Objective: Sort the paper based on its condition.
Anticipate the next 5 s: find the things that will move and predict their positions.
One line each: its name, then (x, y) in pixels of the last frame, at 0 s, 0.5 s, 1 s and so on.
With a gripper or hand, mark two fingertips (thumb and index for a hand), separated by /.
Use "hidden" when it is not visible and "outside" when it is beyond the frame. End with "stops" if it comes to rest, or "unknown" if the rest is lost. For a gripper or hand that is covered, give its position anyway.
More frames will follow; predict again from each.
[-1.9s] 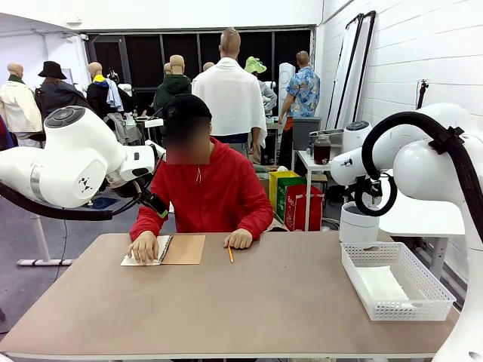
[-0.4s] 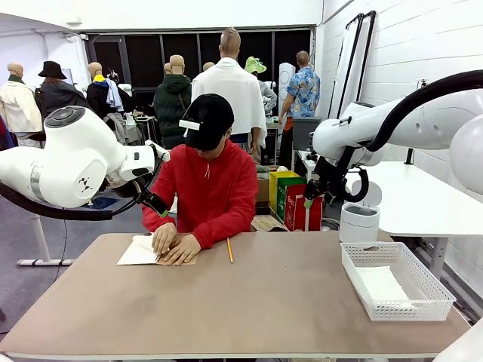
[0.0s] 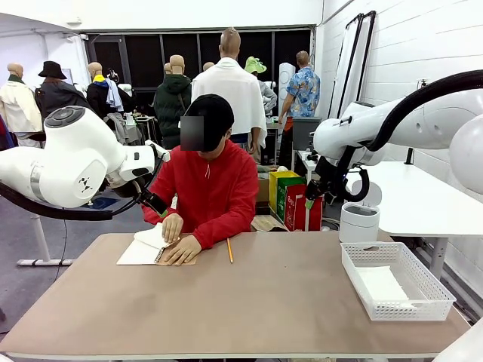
white sheet of paper: (152, 237) (160, 228) (164, 224) (173, 214) (180, 209) (182, 212) (190, 212) (202, 212) (206, 213) (193, 207) (185, 207)
right gripper: (307, 208)/(327, 206) (300, 207)/(319, 204) (291, 202)/(307, 201) (290, 203)/(302, 200) stops
hand on the left: (177, 236)/(173, 242) (186, 226)/(182, 231) (190, 220)/(187, 225) (191, 205)/(190, 209) (186, 196)/(186, 200) (178, 200)/(175, 207) (173, 202)/(172, 211) (169, 214)/(170, 222) (168, 219)/(171, 226) (184, 211)/(189, 214) (177, 210)/(182, 215)
hand on the right: (170, 247)/(164, 260) (170, 247)/(164, 260) (170, 247)/(164, 260) (170, 247)/(164, 260) (175, 230)/(169, 244) (188, 207)/(182, 218) (200, 211)/(194, 215) (210, 214)/(203, 218) (213, 215)/(207, 219) (208, 215)/(202, 222) (206, 207)/(203, 225)

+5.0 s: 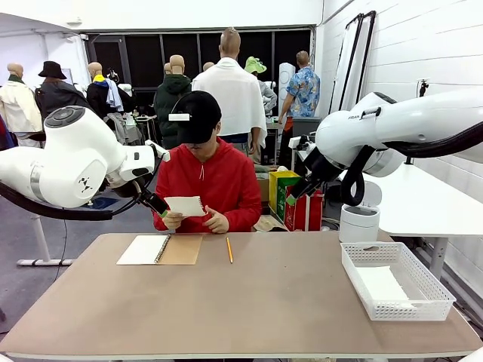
white sheet of paper: (185, 207) (198, 204) (250, 202) (260, 206) (263, 210) (267, 212) stops
right gripper: (288, 203)/(300, 199) (288, 203)/(300, 199) (288, 203)/(300, 199) (290, 202)/(304, 203) (288, 200)/(308, 211) (285, 201)/(307, 215) (283, 202)/(305, 218) (280, 203)/(300, 223) (277, 200)/(293, 224) (273, 201)/(285, 222) (272, 210)/(278, 220)
hand on the left: (177, 210)/(182, 215) (182, 209)/(188, 213) (191, 216)/(193, 222) (193, 217)/(193, 224) (193, 218)/(194, 224) (195, 219)/(195, 225) stops
hand on the right: (206, 207)/(203, 225) (212, 211)/(206, 217) (247, 204)/(244, 211) (255, 204)/(251, 215) (257, 207)/(253, 219) (258, 210)/(255, 221) stops

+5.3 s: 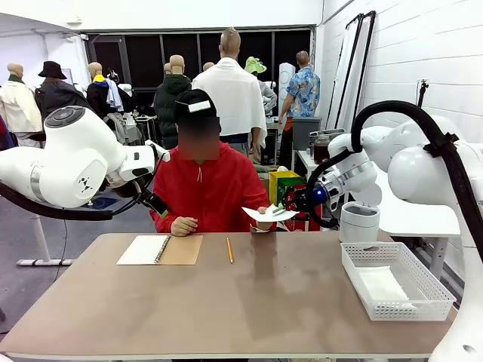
white sheet of paper: (270, 213) (265, 214) (277, 207) (315, 211) (338, 214) (341, 215) (354, 224) (362, 236) (364, 249) (370, 263) (376, 272)
right gripper: (272, 213)/(275, 216) (272, 213)/(274, 215) (278, 202)/(280, 204) (315, 202)/(317, 203) (336, 205)/(339, 205) (341, 206)/(343, 206) (353, 214)/(355, 214) (362, 227)/(364, 227) (367, 239)/(369, 239) (373, 252)/(376, 252) (378, 265)/(380, 265)
hand on the left: (197, 219)/(197, 225) (197, 219)/(197, 225) (197, 219)/(197, 225) (202, 218)/(199, 225) (205, 218)/(205, 225) (202, 229)/(200, 234) (200, 233)/(198, 238) outside outside outside outside
hand on the right: (262, 210)/(258, 222) (261, 210)/(258, 222) (255, 210)/(256, 220) (221, 205)/(221, 212) (207, 204)/(206, 213) (210, 224)/(205, 229) (220, 230)/(216, 235) outside outside outside outside

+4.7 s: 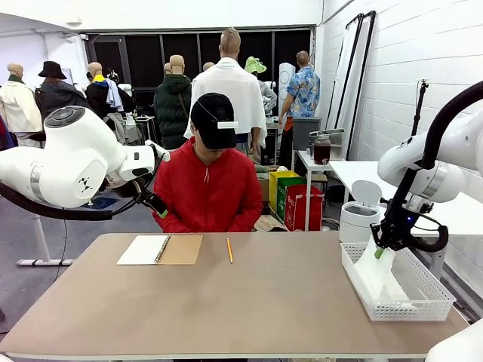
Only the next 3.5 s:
white sheet of paper: (374, 268) (379, 275) (387, 281) (396, 280) stops
right gripper: (377, 258)/(379, 258) (380, 268)/(383, 268) (385, 277)/(389, 276) (378, 278)/(406, 276) (377, 276)/(416, 274) stops

